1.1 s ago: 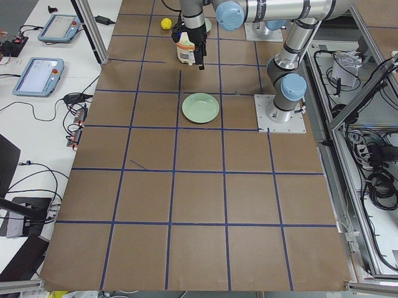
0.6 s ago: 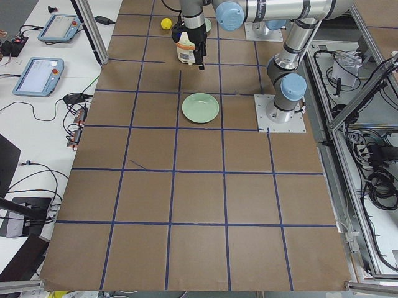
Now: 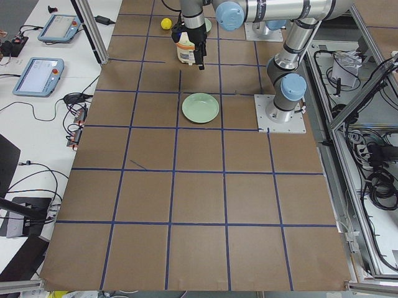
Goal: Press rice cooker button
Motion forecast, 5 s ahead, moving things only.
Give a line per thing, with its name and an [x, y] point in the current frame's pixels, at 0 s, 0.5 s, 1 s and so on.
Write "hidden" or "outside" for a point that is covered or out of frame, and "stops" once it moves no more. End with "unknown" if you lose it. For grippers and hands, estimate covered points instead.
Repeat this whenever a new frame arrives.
white rice cooker lid: [186, 37] [186, 37] [186, 37] [186, 37] [186, 37] [186, 37] [186, 37] [185, 29] [185, 21] stops

